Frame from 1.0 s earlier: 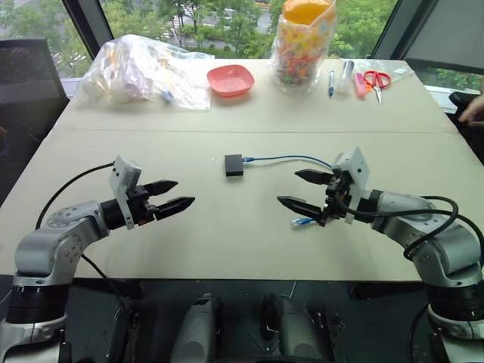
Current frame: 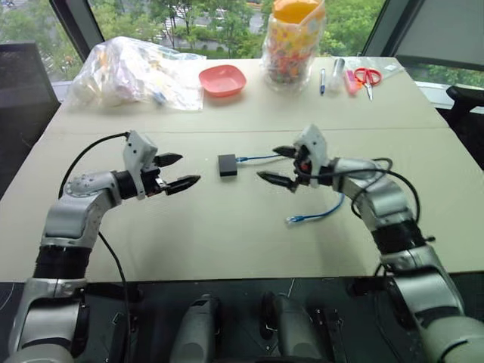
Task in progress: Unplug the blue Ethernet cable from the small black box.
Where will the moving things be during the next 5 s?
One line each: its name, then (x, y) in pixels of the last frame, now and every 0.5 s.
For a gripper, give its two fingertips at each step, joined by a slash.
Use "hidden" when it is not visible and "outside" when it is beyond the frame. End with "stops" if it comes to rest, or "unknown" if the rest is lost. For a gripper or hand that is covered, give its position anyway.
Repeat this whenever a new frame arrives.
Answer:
small black box: (228, 165) (222, 165) (219, 159) (230, 120) (231, 111) (226, 107) (242, 107) (249, 112) (250, 118) (247, 117) (242, 114)
blue Ethernet cable: (302, 185) (297, 184) (297, 183) (303, 160) (303, 154) (299, 152) (309, 147) (315, 149) (315, 150) (312, 149) (305, 147)
left gripper: (183, 156)/(201, 177) (175, 178)/(192, 200) (164, 172)/(182, 190) (201, 124)/(212, 131) (217, 108)/(225, 110) (219, 104)/(225, 105) (237, 102)/(242, 101) (244, 107)/(248, 105) (245, 114)/(250, 112) (242, 113)/(247, 111) (237, 109)/(242, 107)
right gripper: (271, 150)/(256, 173) (248, 152)/(238, 171) (239, 156)/(237, 159) (253, 113)/(251, 117) (265, 104)/(256, 113) (276, 102)/(258, 121) (267, 106)/(260, 109) (267, 106)/(263, 103) (268, 105)/(265, 101) stops

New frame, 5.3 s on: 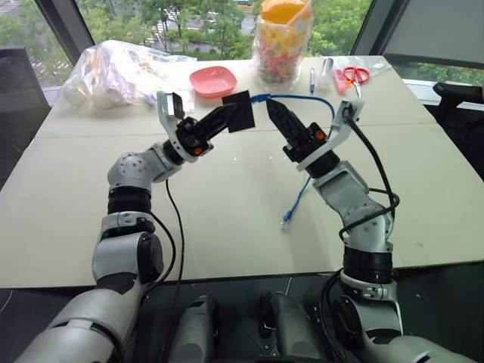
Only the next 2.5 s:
small black box: (238, 112) (251, 121) (252, 120) (249, 119) (256, 126) (262, 132)
blue Ethernet cable: (302, 146) (312, 150) (315, 148) (311, 149) (320, 160) (328, 170)
left gripper: (234, 107)/(238, 105) (247, 116)/(251, 114) (247, 115)/(252, 113) (244, 114)/(249, 113) (251, 121)/(257, 123) (258, 128)/(265, 134)
right gripper: (269, 102)/(266, 98) (263, 105)/(259, 101) (267, 104)/(264, 99) (265, 104)/(262, 98) (281, 126)/(276, 124) (296, 149)/(291, 150)

